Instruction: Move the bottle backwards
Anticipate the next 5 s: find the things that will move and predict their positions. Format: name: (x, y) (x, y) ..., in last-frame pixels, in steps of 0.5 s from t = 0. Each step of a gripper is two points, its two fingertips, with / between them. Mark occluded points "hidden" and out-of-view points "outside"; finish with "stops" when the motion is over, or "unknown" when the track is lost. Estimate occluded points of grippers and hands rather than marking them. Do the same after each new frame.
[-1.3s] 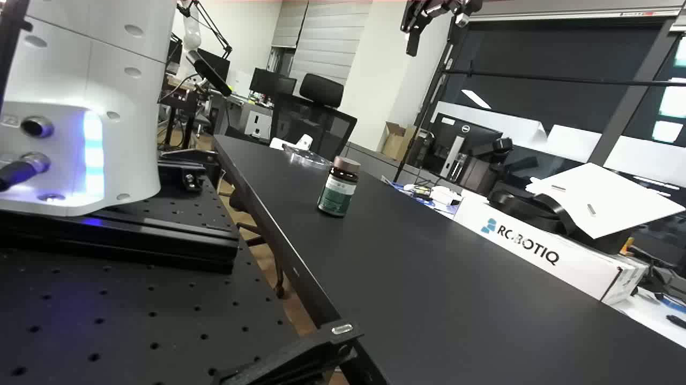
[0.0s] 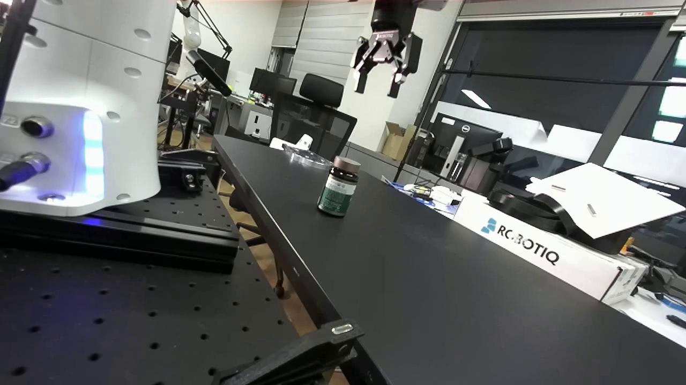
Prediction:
green-labelled bottle with brown cap: (339, 187) (339, 187) (339, 187) (338, 186) (350, 178) (366, 153) (365, 156) (403, 165) (444, 175) (452, 187) (448, 204)
gripper: (391, 98)/(361, 94) (370, 135)/(342, 125) (358, 162)/(331, 149) (352, 172)/(334, 162) (362, 167)/(345, 158) (381, 134)/(363, 127) (378, 139)/(360, 132) (397, 144)/(378, 138) (459, 159)/(438, 154) (464, 175)/(446, 168) (462, 194)/(446, 186)

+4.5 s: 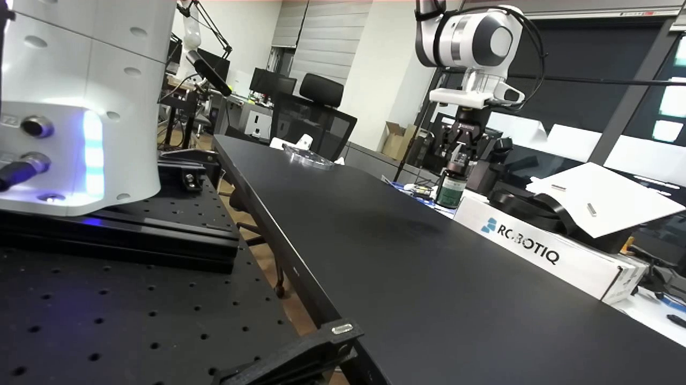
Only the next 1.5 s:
green-labelled bottle with brown cap: (452, 186) (448, 204) (449, 213) (449, 213)
gripper: (464, 174)/(447, 167) (462, 193)/(446, 185) (464, 199)/(446, 190) (480, 173)/(453, 162)

